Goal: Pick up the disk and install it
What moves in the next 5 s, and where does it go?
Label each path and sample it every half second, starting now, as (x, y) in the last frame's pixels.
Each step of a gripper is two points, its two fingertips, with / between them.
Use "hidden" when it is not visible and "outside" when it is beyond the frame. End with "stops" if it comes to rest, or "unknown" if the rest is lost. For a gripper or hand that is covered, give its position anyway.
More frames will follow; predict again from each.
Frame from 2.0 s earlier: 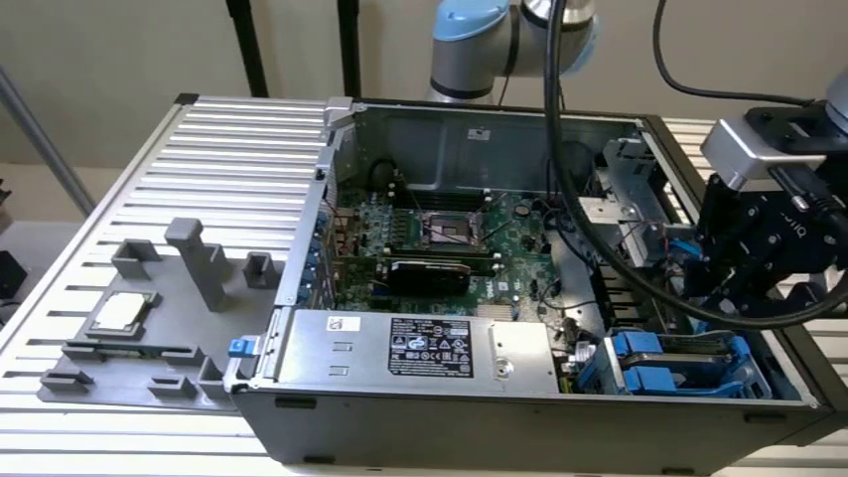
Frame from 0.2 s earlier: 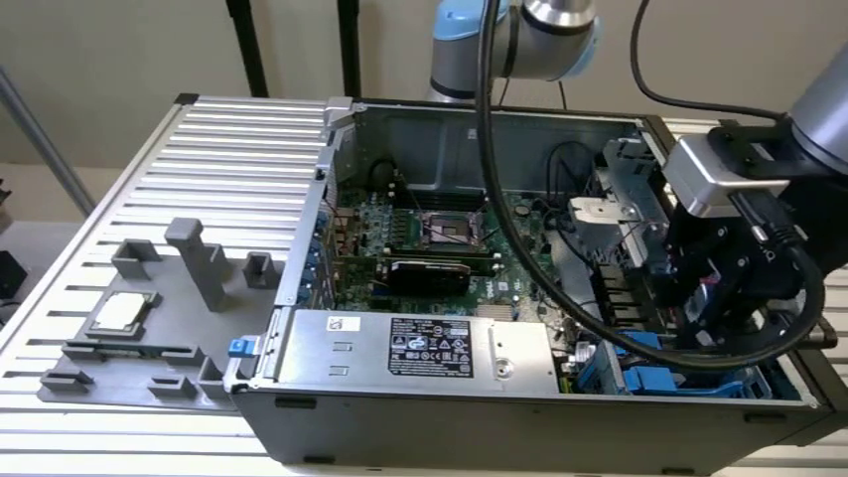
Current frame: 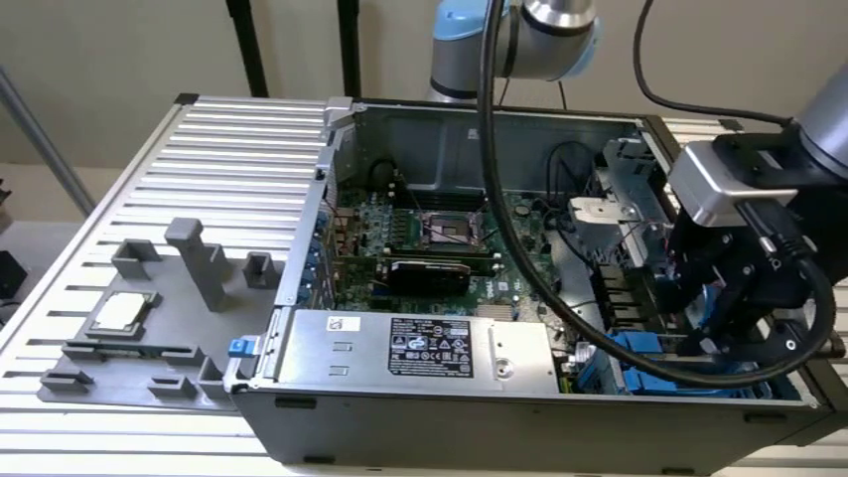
gripper: (670, 274)/(720, 366) (682, 280)/(734, 375) (703, 275)/(758, 371) (720, 272)/(776, 368) (721, 271)/(780, 367) (716, 274)/(778, 369) stops

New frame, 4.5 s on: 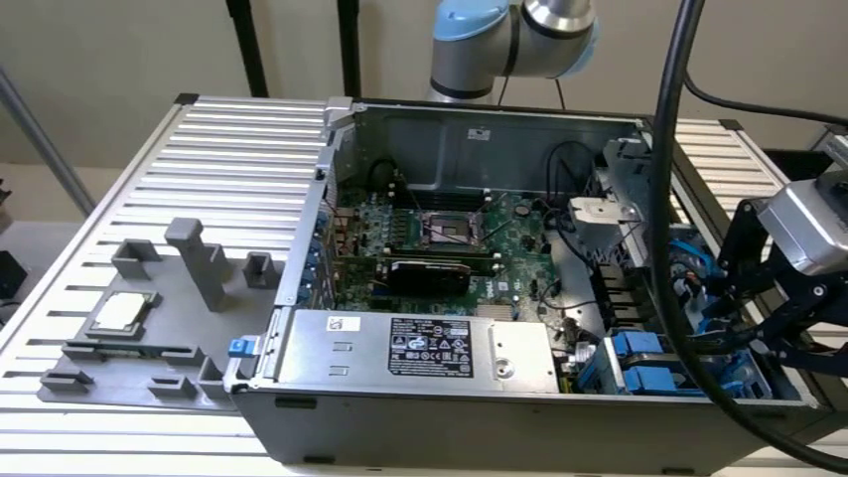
gripper: (713, 274)/(772, 370) (714, 272)/(773, 369) (715, 271)/(775, 368) (733, 323)/(733, 323) (733, 323)/(733, 323) (730, 322)/(730, 322) (718, 322)/(718, 322) (711, 327)/(711, 327) stops

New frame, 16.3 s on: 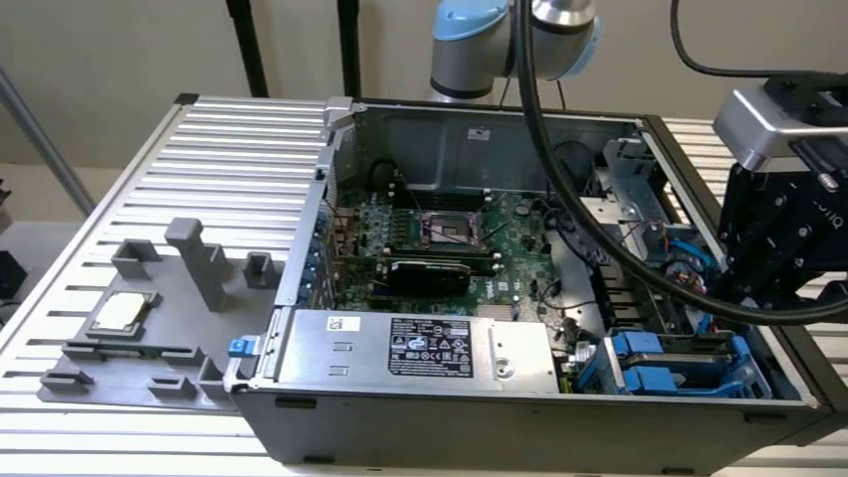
gripper: (730, 303)/(730, 303) (724, 301)/(724, 301) (710, 301)/(710, 301) (710, 301)/(710, 301) (710, 301)/(710, 301) (710, 301)/(710, 301) (711, 293)/(711, 293) (712, 277)/(712, 277) (708, 267)/(708, 267) (695, 211)/(745, 294) (698, 209)/(748, 290)

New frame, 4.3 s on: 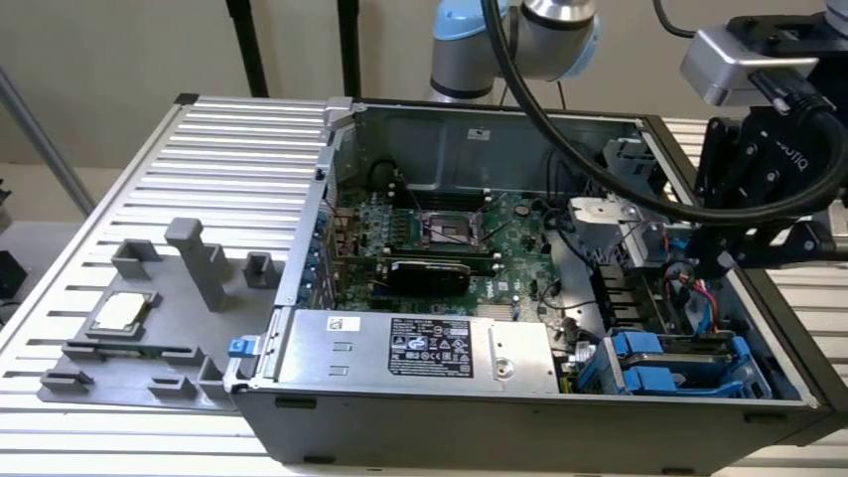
gripper: (708, 262)/(708, 262) (697, 209)/(747, 291) (699, 214)/(751, 294) (701, 221)/(755, 301) (702, 229)/(758, 307) (702, 236)/(759, 314) (702, 238)/(759, 316) (704, 236)/(761, 313) (705, 230)/(763, 307) (703, 227)/(760, 303) (719, 272)/(719, 272)

